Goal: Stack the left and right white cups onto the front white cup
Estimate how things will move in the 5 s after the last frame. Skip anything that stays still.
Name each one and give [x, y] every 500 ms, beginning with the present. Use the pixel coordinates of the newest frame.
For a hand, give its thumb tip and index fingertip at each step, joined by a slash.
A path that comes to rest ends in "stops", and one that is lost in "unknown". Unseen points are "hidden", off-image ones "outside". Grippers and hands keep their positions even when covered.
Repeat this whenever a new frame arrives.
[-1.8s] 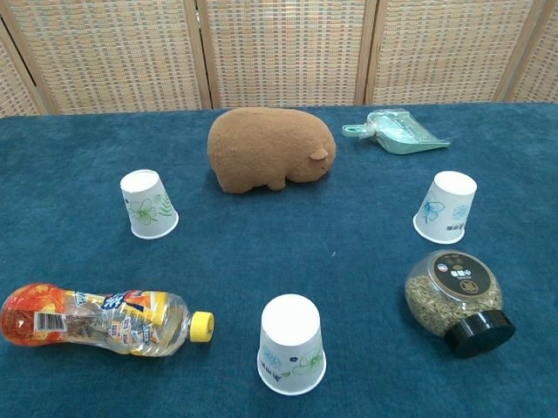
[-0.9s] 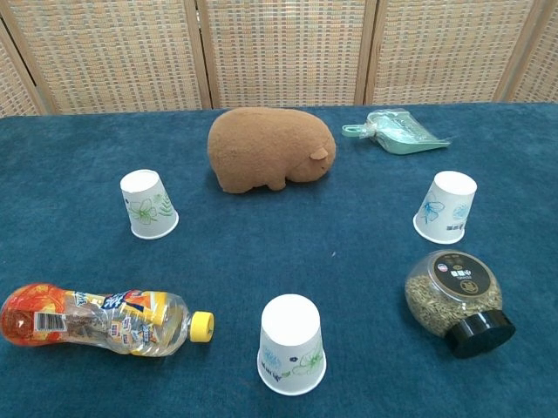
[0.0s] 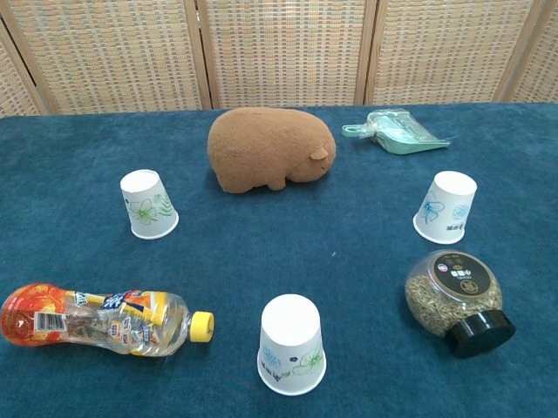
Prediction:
white paper cup with green flowers: [149, 205] [149, 205] [149, 205] [149, 205] [150, 205] [166, 194] [215, 197] [268, 239] [289, 265] [288, 277] [283, 288]
left robot hand: outside [46, 152]/[80, 108] [90, 180]/[121, 141] [125, 203]/[154, 169] [129, 207]/[156, 174] [146, 197]/[172, 165] [190, 201]/[222, 162] [238, 244]/[279, 199] [258, 271]/[305, 222] [255, 282]/[305, 233] [251, 293]/[302, 244]

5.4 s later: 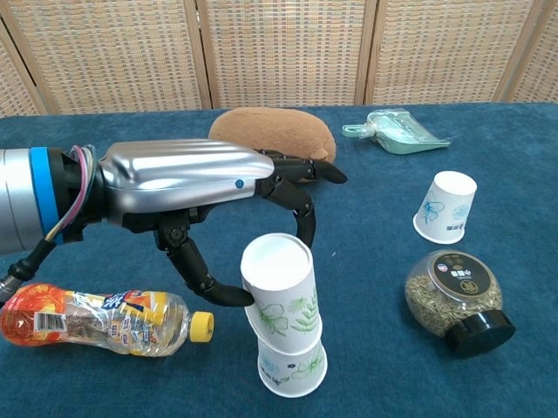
white paper cup with green flowers: [282, 293] [271, 293] [291, 322] [292, 340] stops
white paper cup with blue flowers: [446, 208] [446, 208] [446, 208] [446, 208] [446, 208] [446, 208] [446, 208] [446, 208] [434, 196] [419, 189] [406, 232]
left robot hand: [252, 299]/[303, 248] [240, 300]/[296, 249] [224, 293]/[305, 222] [156, 245]/[230, 152] [84, 196]/[140, 88] outside outside outside outside outside outside
right robot hand: outside outside outside outside outside outside [501, 200]/[468, 152] [472, 212]/[442, 169] [456, 205]/[431, 163] [439, 199]/[416, 153] [435, 248]/[401, 189]

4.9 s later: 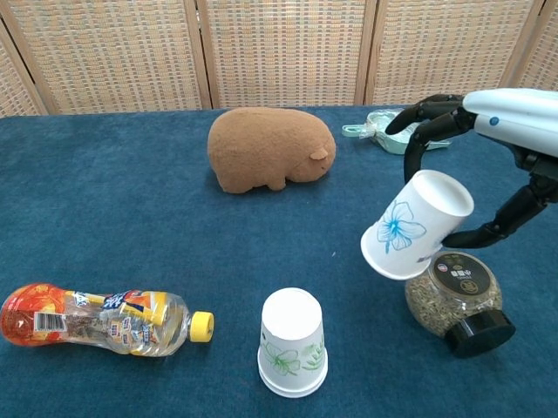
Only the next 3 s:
white paper cup with blue flowers: [416, 226] [369, 257] [342, 284] [314, 298] [291, 333] stops
right robot hand: [444, 241]/[411, 184] [400, 277]/[364, 212] [372, 305]/[336, 236] [347, 320]/[307, 253] [357, 311]/[297, 218] [459, 254]/[401, 139] [556, 213]/[550, 106]

